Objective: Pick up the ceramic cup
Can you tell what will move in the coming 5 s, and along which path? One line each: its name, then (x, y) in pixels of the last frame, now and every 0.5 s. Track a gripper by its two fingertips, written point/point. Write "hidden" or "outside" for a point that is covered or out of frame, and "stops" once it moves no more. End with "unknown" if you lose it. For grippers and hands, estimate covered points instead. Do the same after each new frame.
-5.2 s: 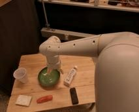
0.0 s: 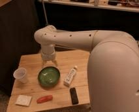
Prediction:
robot's right gripper: (43, 68)/(57, 66) (42, 67)/(56, 65) (40, 67)/(54, 64) (39, 66)/(53, 64) (38, 65)/(52, 63) (35, 65)/(49, 62) (33, 65)/(47, 62) (32, 65)/(46, 62) (29, 66)/(43, 63) (27, 68)/(41, 64) (25, 68)/(39, 64)

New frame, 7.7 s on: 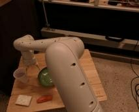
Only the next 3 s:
translucent plastic cup: (21, 75) (21, 75) (21, 75) (21, 75) (23, 75) (23, 77) (26, 77)
robot's right gripper: (26, 74)/(39, 69) (22, 70)/(36, 66) (22, 74)/(35, 70) (21, 74)/(34, 71) (26, 75)/(32, 73) (28, 74)/(30, 74) (29, 73)/(31, 72)

